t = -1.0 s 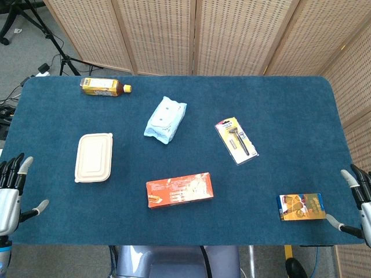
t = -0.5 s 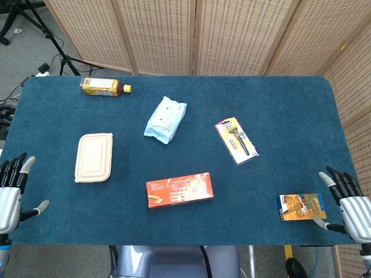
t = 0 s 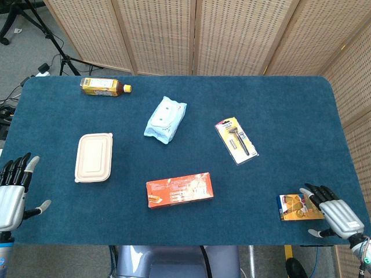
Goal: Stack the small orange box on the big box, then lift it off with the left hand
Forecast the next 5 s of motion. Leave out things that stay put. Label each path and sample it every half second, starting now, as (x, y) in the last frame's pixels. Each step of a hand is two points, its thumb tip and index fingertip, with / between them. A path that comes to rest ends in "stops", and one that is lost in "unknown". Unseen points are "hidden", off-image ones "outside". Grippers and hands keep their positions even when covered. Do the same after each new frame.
small orange box: (301, 207) (301, 207) (288, 202) (240, 194) (190, 186) (168, 191) stops
left robot hand: (50, 201)/(38, 157) (48, 200)/(35, 156) (48, 200)/(34, 156) (43, 199)/(27, 154) (41, 197)/(24, 152) (41, 196)/(24, 151) (47, 195)/(33, 150) (73, 198)/(68, 154) (110, 205)/(115, 163) (149, 209)/(159, 168) (165, 206)/(172, 174)
right robot hand: (309, 231)/(301, 189) (299, 225)/(287, 187) (283, 215)/(275, 189) (241, 207)/(226, 181) (189, 200)/(173, 175) (164, 209)/(147, 177) (197, 189)/(174, 144) (266, 172)/(261, 129) (316, 181)/(325, 140) (328, 193)/(345, 151) (330, 194)/(348, 150)

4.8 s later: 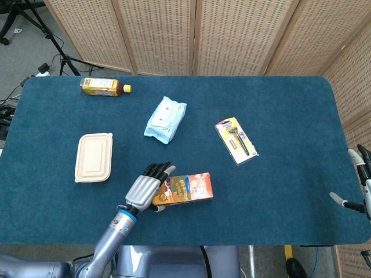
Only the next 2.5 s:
small orange box: (168, 191) (170, 188) (143, 189) (88, 205) (80, 202) (86, 199)
left robot hand: (165, 207)/(174, 167) (166, 204)/(169, 184) (139, 206)/(141, 186) (83, 221)/(88, 203) (76, 217)/(79, 200) (80, 215)/(91, 183)
right robot hand: (330, 193)/(349, 150) (329, 194)/(347, 151) (328, 195)/(344, 152) (323, 197)/(339, 153) stops

